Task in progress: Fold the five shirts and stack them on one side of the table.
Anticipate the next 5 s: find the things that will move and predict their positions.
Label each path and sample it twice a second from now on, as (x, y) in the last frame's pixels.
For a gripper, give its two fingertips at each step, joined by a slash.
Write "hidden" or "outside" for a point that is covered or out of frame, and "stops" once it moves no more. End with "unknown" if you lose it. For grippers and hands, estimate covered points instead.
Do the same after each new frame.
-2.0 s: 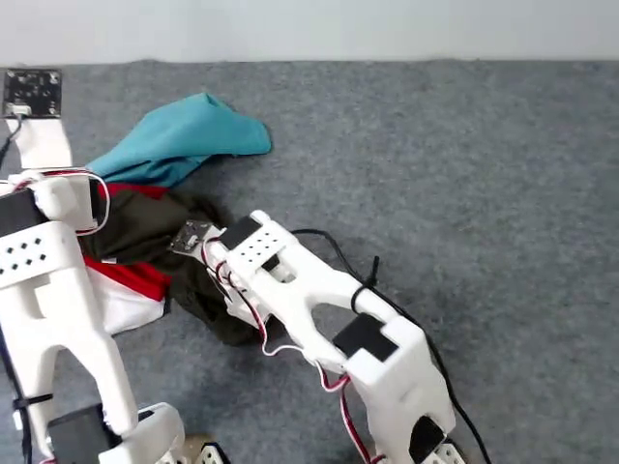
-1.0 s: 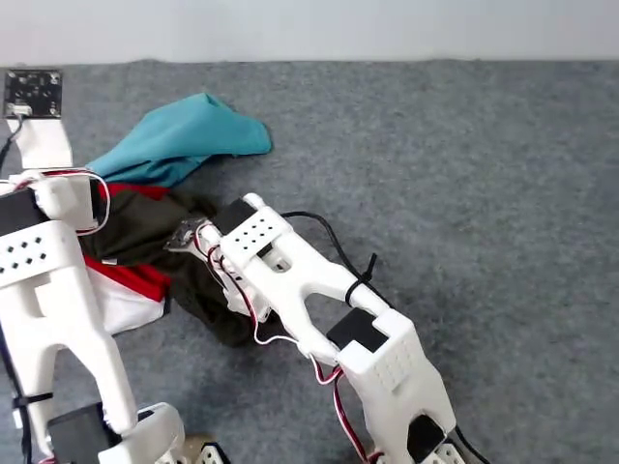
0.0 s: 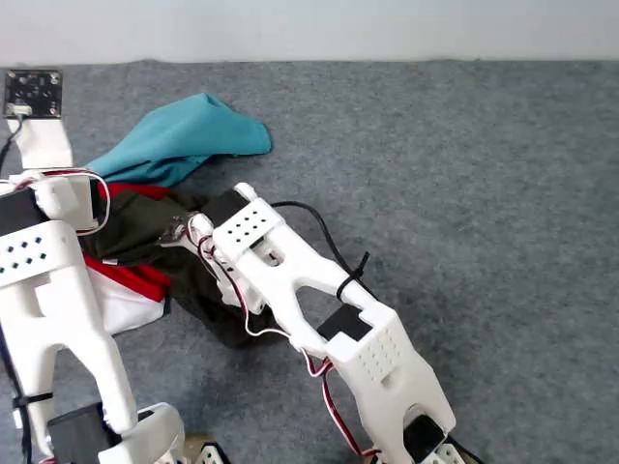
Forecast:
dark olive T-shirt: (171, 252) (174, 253) (174, 253) (174, 253) (176, 251) (187, 238) (210, 227) (281, 221) (328, 257) (336, 268) (336, 270)
left gripper: (64, 220)/(89, 218) (77, 226)/(91, 224) (78, 226)/(91, 224) (79, 226)/(90, 224) (81, 226)/(90, 224) (82, 224)/(91, 223) (88, 211)/(97, 210) (113, 154)/(122, 156) (140, 219)/(172, 224) (158, 287)/(195, 308) (169, 325)/(207, 359)
right gripper: (251, 313)/(266, 301) (251, 300)/(266, 287) (252, 305)/(264, 294) (252, 310)/(262, 302) (258, 303)/(266, 297) (287, 249)/(295, 243) (326, 199)/(335, 195) (406, 172)/(416, 167) (425, 178)/(435, 173) (426, 182)/(436, 178) (426, 184)/(436, 179)

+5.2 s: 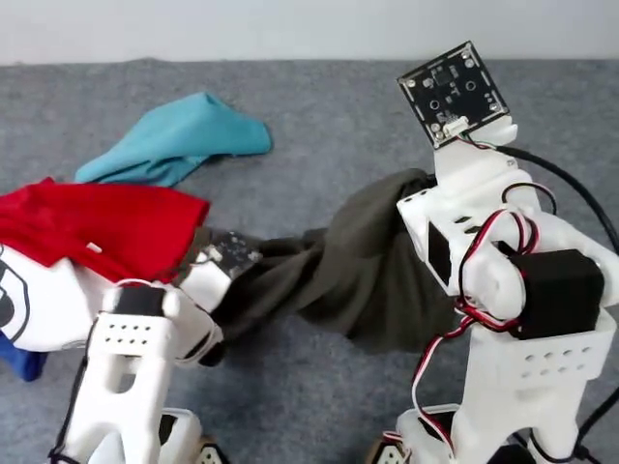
dark olive T-shirt: (336, 270) (336, 270) (336, 268) (336, 266) (336, 250) (340, 184) (341, 128) (345, 85) (353, 92) (349, 180) (352, 259)
left gripper: (170, 327)/(211, 362) (191, 319)/(222, 348) (201, 310)/(220, 327) (208, 297)/(216, 303) (193, 244)/(201, 250) (155, 130)/(163, 134) outside outside outside (65, 16)/(82, 18) (33, 56)/(48, 63)
right gripper: (426, 184)/(436, 179) (426, 184)/(436, 179) (426, 184)/(436, 179) (425, 184)/(436, 179) (434, 167)/(445, 163) (487, 79)/(499, 77) outside outside outside (608, 170)/(617, 171) (609, 293)/(617, 296)

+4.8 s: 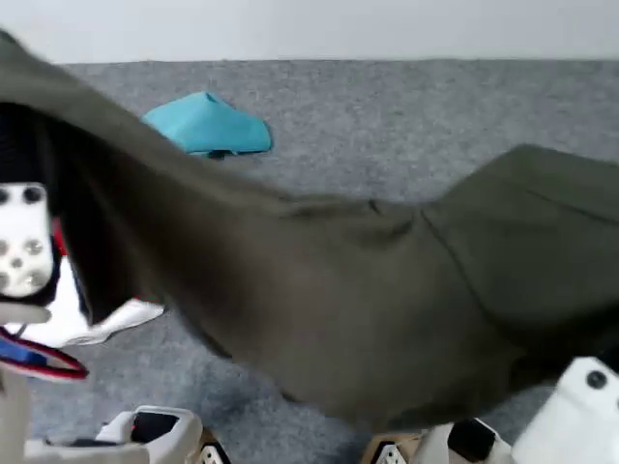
dark olive T-shirt: (339, 271) (372, 242) (401, 208) (376, 230) (352, 252) (335, 258) (351, 263) (348, 242) (335, 217) (329, 208) (324, 200)
left gripper: (0, 58)/(14, 62) (82, 52)/(99, 64) (145, 85)/(159, 91) (151, 101)/(163, 107) (157, 118)/(168, 123) (140, 121)/(153, 127) (108, 113)/(125, 123) (80, 118)/(97, 127) (79, 117)/(95, 123) (102, 109)/(115, 113) (124, 102)/(136, 104)
right gripper: (609, 304)/(617, 307) (609, 276)/(617, 278) outside outside outside (471, 179)/(485, 176) (551, 236)/(569, 236) (561, 186)/(580, 183) (532, 109)/(551, 105) (524, 81)/(540, 78) (511, 54)/(527, 52)

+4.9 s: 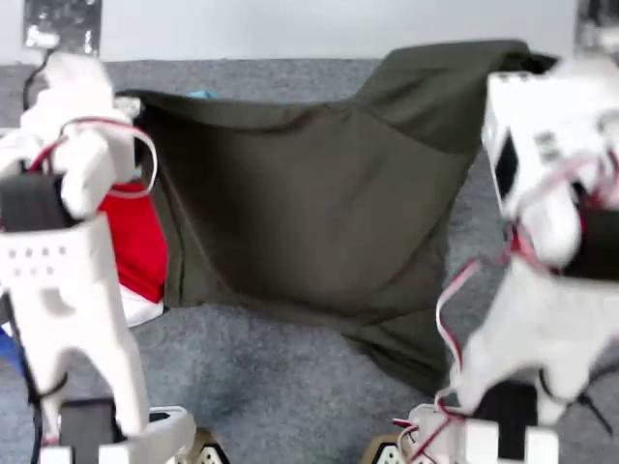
dark olive T-shirt: (324, 201) (324, 195) (324, 190) (324, 215) (326, 242) (325, 253) (324, 260) stops
left gripper: (120, 102)/(132, 104) (142, 100)/(152, 102) (164, 97)/(173, 99) (166, 134)/(174, 136) (164, 191)/(173, 194) (169, 243)/(177, 246) (167, 274)/(174, 278) (165, 275)/(176, 281) (165, 274)/(192, 285) (148, 271)/(200, 288) (131, 263)/(185, 285)
right gripper: (516, 58)/(532, 56) (491, 38)/(505, 36) (466, 18)/(477, 16) (455, 90)/(465, 87) (447, 168)/(457, 165) (439, 237)/(448, 233) (433, 290)/(441, 286) (431, 312)/(439, 308) (431, 316)/(442, 311) (430, 319)/(446, 311) (435, 276)/(468, 268)

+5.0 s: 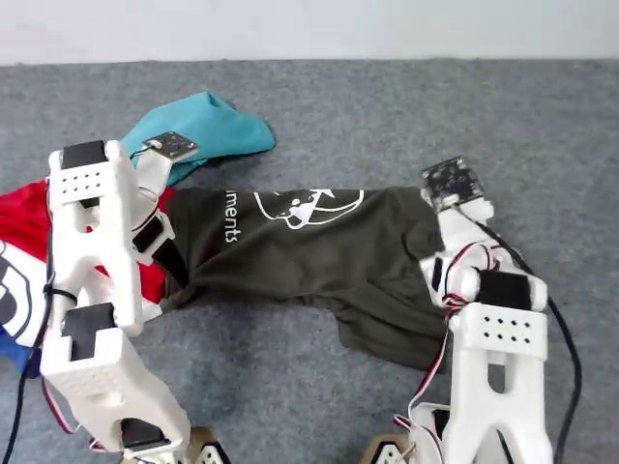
dark olive T-shirt: (324, 261) (324, 261) (324, 261) (328, 261) (351, 263) (356, 264) (356, 264) (356, 264) (356, 266) (358, 273) (358, 276)
left gripper: (131, 263)/(185, 285) (131, 263)/(187, 284) (131, 263)/(187, 284) (133, 269)/(190, 292) (135, 267)/(193, 288) (164, 258)/(224, 274) (179, 254)/(241, 268) stops
right gripper: (435, 276)/(468, 268) (436, 259)/(472, 254) (435, 256)/(464, 251) (449, 250)/(471, 247) (479, 253)/(500, 251) (485, 267)/(510, 263) (455, 319)/(484, 311) (453, 327)/(480, 320) (455, 334)/(475, 327) (464, 340)/(485, 334) (463, 365)/(487, 358)

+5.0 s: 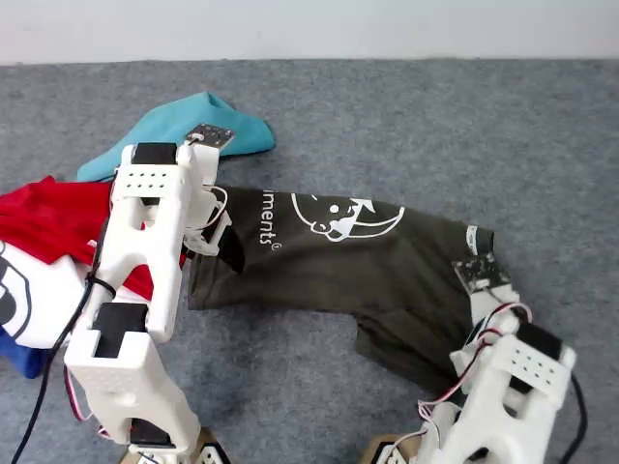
left gripper: (179, 257)/(240, 273) (179, 257)/(240, 274) (179, 259)/(239, 276) (179, 259)/(239, 276) (178, 242)/(235, 254) (175, 219)/(224, 226) (176, 204)/(216, 212) (151, 186)/(195, 188) (167, 186)/(217, 189) (218, 244)/(261, 263) (275, 315)/(306, 354)
right gripper: (463, 365)/(487, 358) (487, 276)/(517, 273) (490, 251)/(516, 249) (496, 243)/(520, 241) (503, 247)/(528, 246) (507, 261)/(535, 258) (505, 277)/(535, 275) (503, 283)/(533, 280) (491, 308)/(521, 304) (469, 340)/(496, 333) (445, 372)/(470, 363)

